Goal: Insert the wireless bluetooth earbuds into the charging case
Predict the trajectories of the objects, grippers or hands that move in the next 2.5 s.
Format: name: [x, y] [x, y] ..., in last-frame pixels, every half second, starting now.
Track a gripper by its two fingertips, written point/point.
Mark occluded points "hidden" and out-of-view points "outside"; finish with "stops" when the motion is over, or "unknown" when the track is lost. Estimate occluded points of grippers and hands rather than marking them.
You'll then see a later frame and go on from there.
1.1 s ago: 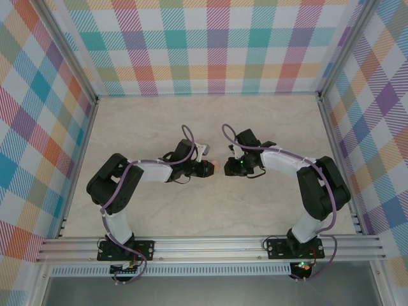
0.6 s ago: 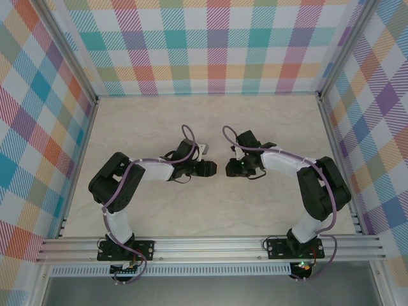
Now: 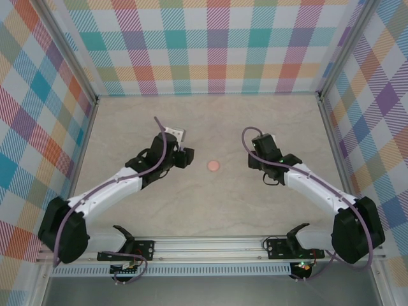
robot's left gripper: [178, 148]/[190, 151] [133, 154]/[153, 154] [127, 156]/[149, 156] [135, 154]/[155, 155] [132, 150]/[153, 149] [132, 150]/[153, 150]
robot's right gripper: [254, 157]/[268, 157] [278, 156]/[294, 158] [282, 158]/[298, 161] [275, 148]/[292, 149] [268, 148]/[289, 148] [268, 147]/[289, 147]

